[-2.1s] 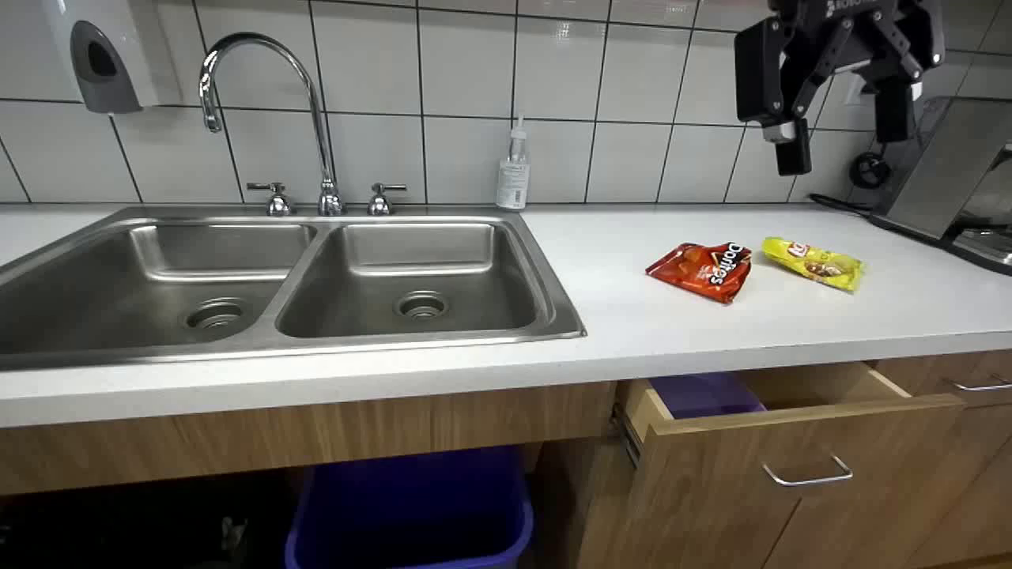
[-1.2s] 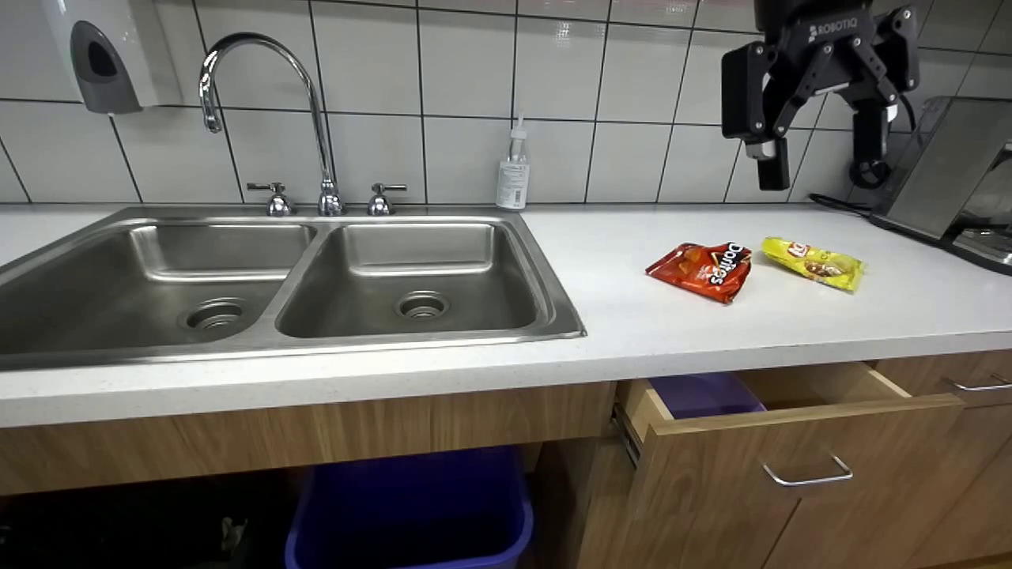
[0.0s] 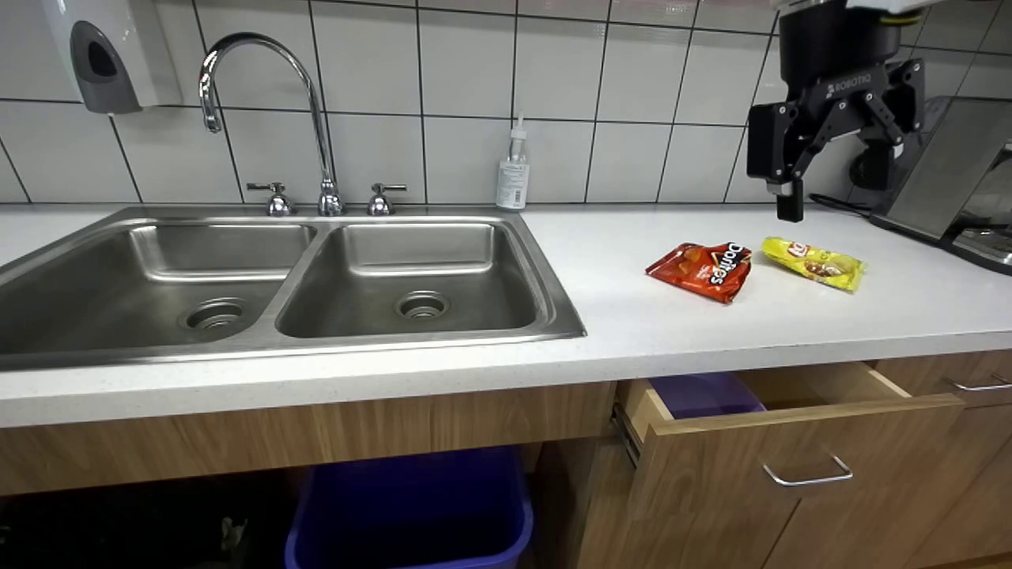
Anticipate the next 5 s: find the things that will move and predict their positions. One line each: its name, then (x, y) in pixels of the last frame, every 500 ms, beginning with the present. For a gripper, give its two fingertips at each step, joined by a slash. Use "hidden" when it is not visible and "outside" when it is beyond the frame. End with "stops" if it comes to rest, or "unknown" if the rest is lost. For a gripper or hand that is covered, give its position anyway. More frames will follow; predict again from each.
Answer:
gripper: (869, 189)/(793, 218) (876, 208)/(804, 237) (882, 227)/(817, 254) (891, 232)/(826, 258) (859, 241)/(789, 255) (822, 252)/(755, 253) (813, 271)/(748, 269) (805, 298)/(741, 297) (809, 323)/(746, 323) (818, 341)/(757, 345) (813, 355)/(754, 361)

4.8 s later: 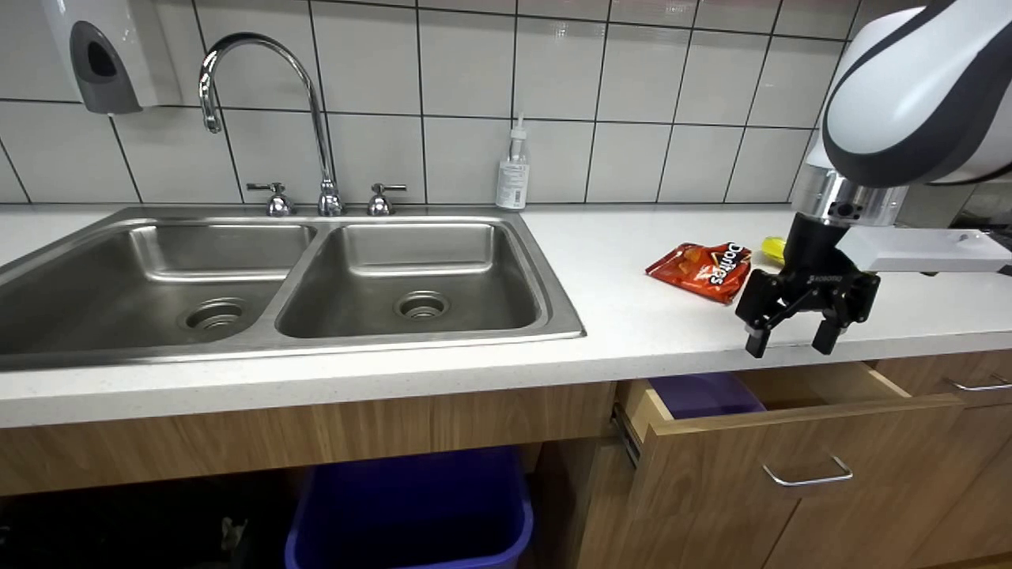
wooden drawer: (769, 424) (769, 424) (769, 424) (769, 424) (769, 424) (773, 429) (778, 435) (782, 441) (800, 458) (814, 471) (825, 481)
purple plate: (705, 397) (705, 397) (705, 397) (705, 397) (705, 397) (709, 402) (712, 409) (716, 415) (731, 437) (744, 453) (756, 468)
gripper: (816, 349)/(756, 355) (806, 361)/(748, 367) (804, 376)/(746, 383) (807, 392)/(749, 398) (806, 401)/(748, 407) (806, 404)/(747, 409) (808, 408)/(749, 413) (822, 424)/(760, 430) (845, 447)/(779, 454) (879, 482)/(808, 489) (895, 497)/(821, 503)

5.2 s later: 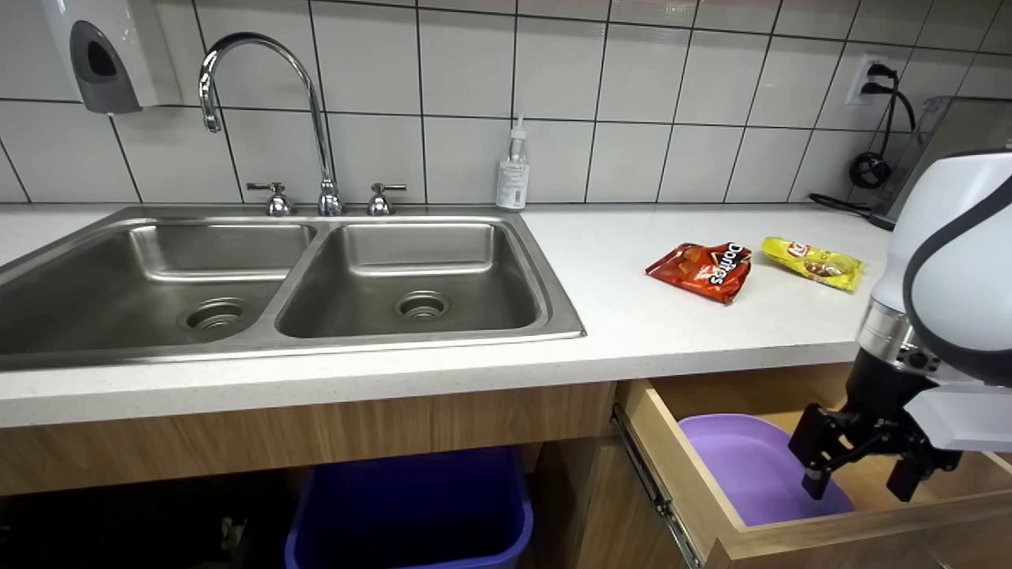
gripper: (891, 493)/(814, 495) (867, 443)/(791, 440) (840, 390)/(763, 381) (826, 356)/(749, 345) (813, 302)/(741, 292) (801, 262)/(735, 254) (782, 243)/(722, 235) (758, 233)/(703, 227) (740, 230)/(689, 224) (724, 233)/(675, 229) (713, 242)/(666, 238)

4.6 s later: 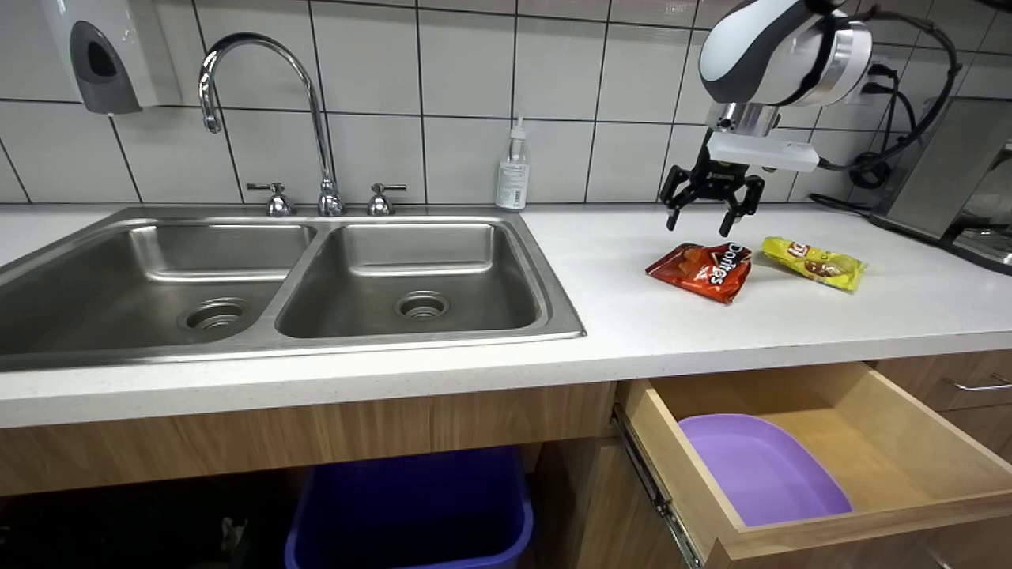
red Doritos bag: (702, 270) (702, 270) (704, 273) (706, 275) (711, 282) (719, 289) (728, 298) (736, 306) (743, 312) (750, 319) (753, 320)
gripper: (721, 234)/(673, 230) (712, 244)/(664, 241) (710, 253)/(663, 250) (716, 265)/(668, 262) (731, 274)/(680, 271) (749, 286)/(694, 284) (773, 300)/(714, 298) (799, 316)/(736, 313) (810, 323)/(745, 321) (826, 340)/(760, 339) (839, 344)/(772, 344)

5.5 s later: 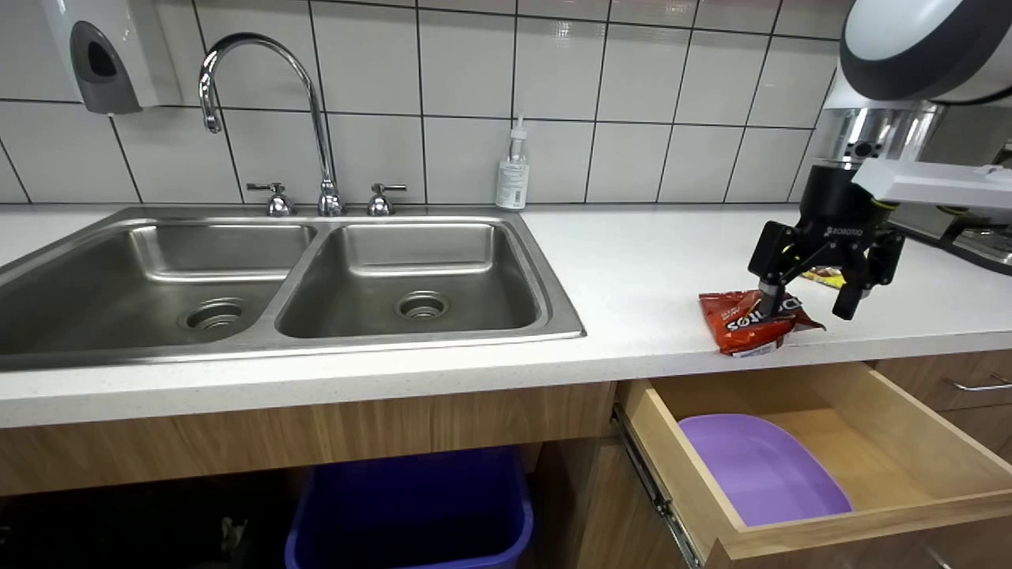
red Doritos bag: (754, 319) (754, 319) (754, 320) (754, 320) (755, 322) (762, 329) (769, 337) (776, 365) (778, 417) stops
gripper: (837, 316)/(771, 316) (822, 287)/(758, 286) (794, 276)/(733, 274) (762, 289)/(705, 288) (753, 301)/(698, 301) (753, 305)/(697, 305) (768, 317)/(710, 318) (792, 332)/(731, 333) (808, 336)/(745, 338) (811, 327)/(747, 327) (825, 309)/(760, 306)

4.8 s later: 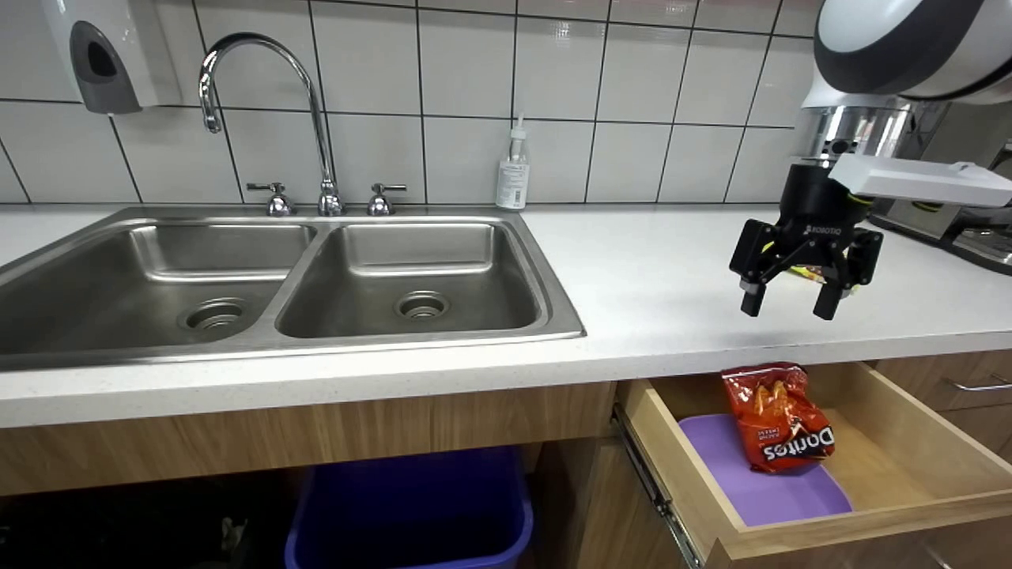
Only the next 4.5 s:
gripper: (817, 316)/(752, 315) (839, 298)/(772, 293) (860, 270)/(794, 263) (861, 244)/(797, 236) (853, 228)/(792, 220) (851, 230)/(791, 222) (851, 231)/(790, 223) (854, 227)/(793, 218) stops

